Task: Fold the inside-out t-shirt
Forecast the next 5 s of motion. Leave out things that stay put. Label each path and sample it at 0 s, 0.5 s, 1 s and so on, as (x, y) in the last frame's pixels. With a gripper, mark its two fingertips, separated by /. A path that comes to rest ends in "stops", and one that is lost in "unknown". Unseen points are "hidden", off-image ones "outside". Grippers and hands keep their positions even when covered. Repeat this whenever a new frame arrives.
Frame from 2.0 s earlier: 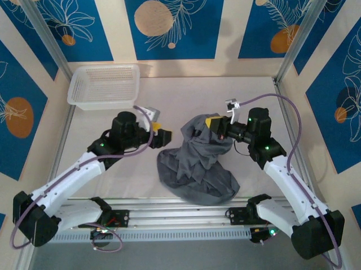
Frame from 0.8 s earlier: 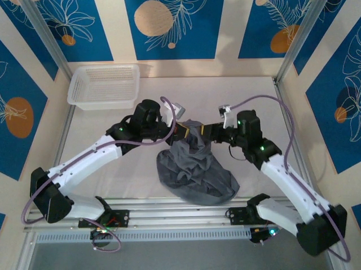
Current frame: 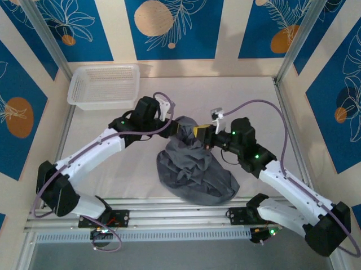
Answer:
robot's left gripper: (172, 125)/(177, 126) (165, 123)/(176, 130) (181, 126)/(181, 126) (184, 123)/(184, 123) (187, 119)/(187, 119) (164, 133)/(169, 134) (174, 137)/(180, 137) (175, 131)/(175, 131) (165, 135)/(165, 135) (163, 132)/(172, 137) (186, 136)/(191, 139)
robot's right gripper: (195, 128)/(195, 128) (201, 127)/(201, 127) (195, 129)/(195, 129) (196, 128)/(196, 128) (200, 128)/(200, 128) (193, 135)/(199, 135) (184, 135)/(192, 135) (181, 123)/(192, 122) (188, 121)/(188, 121) stops

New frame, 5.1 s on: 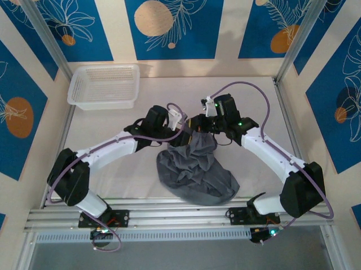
dark grey t-shirt: (195, 168) (195, 169) (195, 168) (196, 168) (195, 167) (194, 167) (192, 167) (190, 167) (188, 167) (186, 168) (185, 169)
robot's left gripper: (187, 136)/(191, 138) (186, 132)/(186, 132) (185, 133)/(185, 134) (184, 134)/(184, 134) (170, 125)/(170, 125) (127, 120)/(143, 122) (185, 119)/(199, 127) (205, 140)/(205, 140) (159, 136)/(160, 136) (123, 145)/(138, 146) (171, 133)/(179, 135)
robot's right gripper: (190, 123)/(190, 123) (197, 131)/(201, 132) (194, 144)/(203, 139) (195, 139)/(209, 129) (213, 133)/(213, 133) (156, 159)/(162, 149) (222, 132)/(230, 138) (223, 145)/(232, 152) (199, 149)/(209, 145) (189, 139)/(201, 138) (198, 142)/(210, 145)

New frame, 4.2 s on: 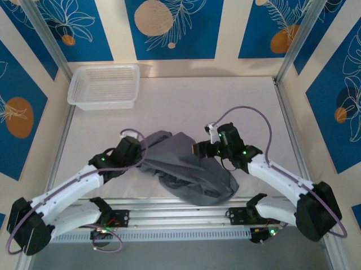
dark grey t-shirt: (187, 168) (186, 168) (184, 169) (182, 169) (178, 170) (172, 170) (173, 170) (176, 165) (177, 157) (176, 159) (176, 160)
robot's left gripper: (134, 152)/(136, 152) (152, 129)/(168, 132) (170, 139)/(170, 139) (144, 161)/(145, 161) (132, 152)/(142, 152) (144, 140)/(155, 141) (156, 139)/(165, 142) (170, 115)/(170, 115) (173, 118)/(173, 119) (166, 113)/(167, 113) (165, 113)/(165, 113)
robot's right gripper: (194, 146)/(205, 143) (184, 139)/(197, 139) (201, 144)/(213, 147) (186, 151)/(195, 151) (180, 137)/(180, 137) (171, 171)/(176, 167) (186, 147)/(194, 149) (187, 139)/(196, 139) (179, 141)/(188, 135) (165, 148)/(173, 140) (162, 148)/(168, 142)

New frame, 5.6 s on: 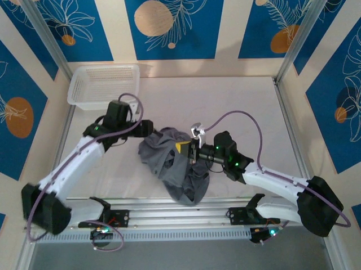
robot's left gripper: (138, 126)/(151, 126) (162, 144)/(173, 149) (160, 129)/(160, 129) (164, 131)/(164, 131) (163, 133)/(163, 133) (162, 134)/(162, 134) (157, 132)/(157, 132) (145, 133)/(152, 134) (165, 140)/(171, 143) (180, 137)/(180, 137) (179, 132)/(179, 132)
robot's right gripper: (177, 144)/(177, 144) (178, 141)/(178, 140) (189, 153)/(192, 152) (176, 147)/(184, 136) (167, 145)/(174, 135) (167, 142)/(175, 131) (172, 142)/(172, 142) (178, 134)/(178, 134) (182, 132)/(183, 132) (189, 128)/(189, 128) (201, 128)/(205, 130)

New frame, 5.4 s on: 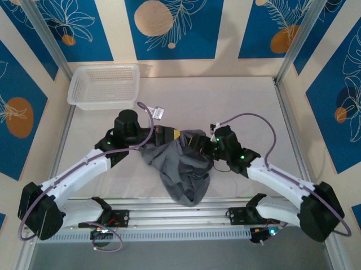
robot's left gripper: (179, 133)/(179, 133) (164, 131)/(164, 131) (152, 137)/(159, 138) (175, 142)/(184, 151) (185, 140)/(185, 140) (184, 136)/(184, 136) (169, 132)/(171, 132) (158, 135)/(164, 137) (172, 147)/(182, 150) (180, 133)/(180, 133) (179, 134)/(179, 134)
robot's right gripper: (191, 141)/(198, 144) (193, 140)/(193, 140) (194, 136)/(194, 136) (189, 137)/(189, 137) (200, 140)/(203, 140) (192, 151)/(198, 148) (185, 152)/(185, 152) (187, 150)/(187, 149) (186, 150)/(186, 150) (188, 150)/(188, 150) (204, 150)/(208, 148)

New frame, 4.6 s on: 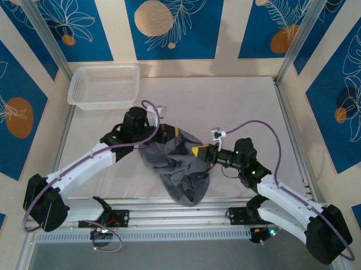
dark grey t-shirt: (179, 161) (179, 163) (178, 163) (178, 164) (179, 163) (181, 159) (179, 154) stops
robot's left gripper: (178, 131)/(178, 131) (180, 135)/(180, 135) (181, 134)/(181, 134) (180, 134)/(180, 134) (174, 133)/(177, 133) (177, 153)/(187, 159) (161, 127)/(166, 129) (175, 128)/(184, 135) (188, 133)/(195, 140) (194, 130)/(195, 130) (195, 131)/(195, 131)
robot's right gripper: (193, 148)/(193, 148) (205, 150)/(209, 147) (179, 144)/(184, 140) (177, 143)/(183, 141) (183, 141)/(183, 140) (197, 116)/(197, 116) (216, 113)/(216, 113) (209, 130)/(209, 130) (205, 127)/(205, 127) (205, 128)/(205, 128) (227, 130)/(227, 133)

